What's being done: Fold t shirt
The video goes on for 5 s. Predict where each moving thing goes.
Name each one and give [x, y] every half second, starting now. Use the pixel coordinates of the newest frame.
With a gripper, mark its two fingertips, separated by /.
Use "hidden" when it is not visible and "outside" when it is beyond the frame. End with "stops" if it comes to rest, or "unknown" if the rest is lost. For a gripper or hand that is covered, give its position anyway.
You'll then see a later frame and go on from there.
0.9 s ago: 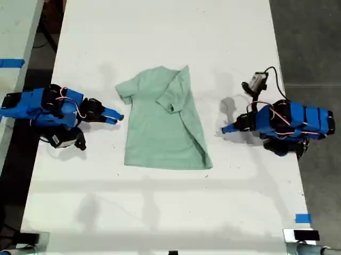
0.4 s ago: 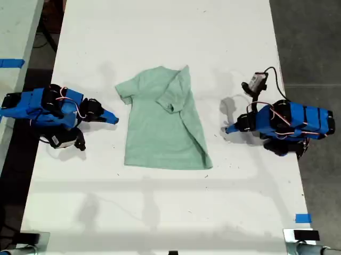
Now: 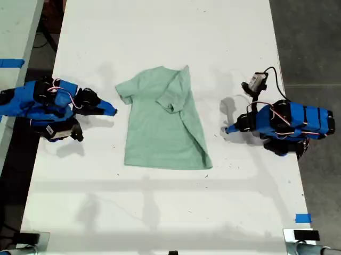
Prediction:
robot's left gripper: [115, 117]/[115, 117] [110, 79]/[110, 79] [110, 87]/[118, 86] [116, 88]/[125, 87] [118, 86]/[120, 86] [120, 87]/[129, 85] [121, 91]/[122, 91] [121, 82]/[122, 82] [153, 91]/[154, 91] [150, 89]/[161, 90] [121, 90]/[125, 89]

